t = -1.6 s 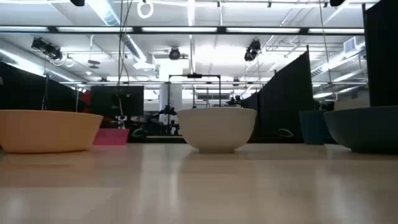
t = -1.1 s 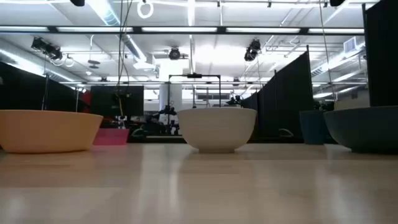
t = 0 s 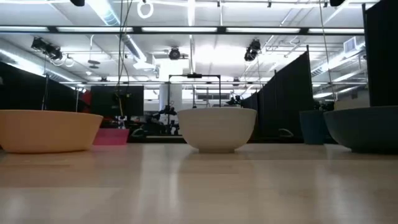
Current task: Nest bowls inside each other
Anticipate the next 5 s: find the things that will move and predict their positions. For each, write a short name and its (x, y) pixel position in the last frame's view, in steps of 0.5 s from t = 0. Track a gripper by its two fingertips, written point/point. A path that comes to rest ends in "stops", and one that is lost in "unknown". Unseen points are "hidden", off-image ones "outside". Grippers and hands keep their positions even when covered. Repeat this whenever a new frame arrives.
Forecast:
robot's left gripper: outside outside outside outside outside outside outside (140, 7)/(140, 5) (93, 18)/outside (8, 24)/outside outside

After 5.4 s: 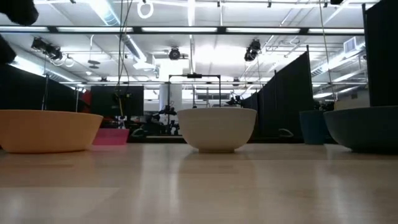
red bowl: hidden hidden hidden hidden (19, 20) (24, 37) (32, 66) (40, 95) (45, 103) (49, 110) (50, 111)
robot's left gripper: outside outside outside outside outside (25, 49)/(25, 49) (32, 66)/(32, 66) (24, 86)/(24, 86) (27, 101)/(27, 101) (25, 104)/(25, 104) (24, 104)/(24, 104)

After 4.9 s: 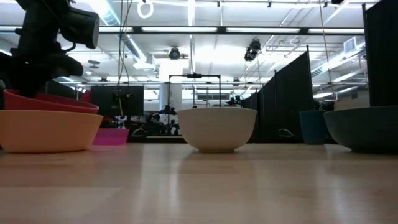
red bowl: (50, 111) (50, 111) (50, 112) (45, 119) (41, 124) stops
robot's left gripper: (24, 104)/(24, 104) (24, 105)/(24, 105) (24, 105)/(24, 105) (23, 105)/(27, 105) (20, 104)/(34, 104) (123, 68)/(131, 58) (172, 31)/(175, 14) (169, 45)/(173, 26) (167, 47)/(171, 29) (119, 75)/(124, 59) (82, 82)/(86, 65)
robot's right gripper: outside outside outside outside outside outside outside (306, 8)/(306, 8) (327, 44)/(327, 44) stops

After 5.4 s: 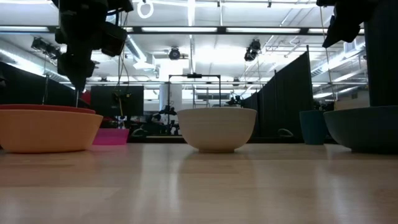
red bowl: (42, 124) (44, 123) (45, 123) (55, 122) (80, 116) (105, 110) (104, 115) (93, 123) stops
orange bowl: (45, 131) (46, 131) (47, 131) (57, 129) (78, 125) (99, 121) (100, 125) (94, 131) stops
robot's left gripper: (82, 90)/(85, 72) (72, 115)/(71, 103) (74, 117)/(73, 108) (73, 118)/(72, 115) (80, 117)/(80, 117) (106, 127)/(106, 127) (132, 111)/(132, 111) (157, 88)/(157, 87) (178, 55)/(181, 50) (172, 48)/(177, 38) (171, 46)/(176, 36)
robot's right gripper: (325, 46)/(325, 46) (325, 46)/(325, 46) (324, 46)/(324, 46) (324, 46)/(324, 46) (324, 45)/(324, 45) (323, 45)/(323, 45) (323, 45)/(323, 45) (327, 47)/(327, 47) (342, 62)/(341, 63) (354, 87)/(351, 91) (358, 101)/(357, 103)

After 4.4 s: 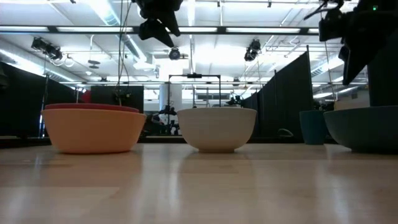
dark gray bowl: (381, 129) (381, 129) (381, 129) (381, 129) (375, 129) (346, 120) (310, 111) (301, 121) (297, 129) (292, 131) (290, 131)
robot's left gripper: (174, 49)/(178, 41) (171, 46)/(176, 36) (171, 45)/(176, 35) (171, 45)/(176, 35) (171, 45)/(176, 35) (171, 45)/(176, 35) (182, 39)/(189, 28) (189, 35)/(196, 23) (187, 36)/(194, 25) (186, 37)/(193, 26) (184, 39)/(190, 28)
robot's right gripper: (351, 82)/(349, 86) (359, 100)/(357, 102) (359, 108)/(360, 109) (362, 114)/(363, 114) (363, 115)/(364, 115) (357, 110)/(357, 110) (299, 67)/(299, 67) (283, 53)/(283, 53) (290, 59)/(293, 63) (296, 84)/(300, 89) (290, 108)/(293, 111)

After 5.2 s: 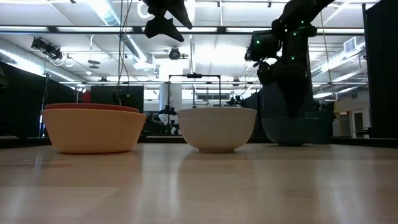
dark gray bowl: (290, 131) (290, 131) (288, 131) (287, 131) (287, 131) (285, 125) (279, 91) (272, 57) (265, 25) (258, 0) (240, 0)
robot's left gripper: (182, 40)/(189, 29) (182, 40)/(189, 29) (182, 40)/(189, 29) (182, 40)/(189, 29) (181, 41)/(188, 30) (181, 41)/(188, 30) (181, 41)/(187, 30) (179, 42)/(183, 31) (187, 33)/(188, 21) outside outside
robot's right gripper: (290, 117)/(292, 119) (286, 116)/(289, 118) (277, 104)/(281, 106) (281, 113)/(285, 113) (286, 127)/(288, 126) (283, 125)/(284, 125) (270, 103)/(270, 103) (263, 56)/(263, 56) outside outside outside

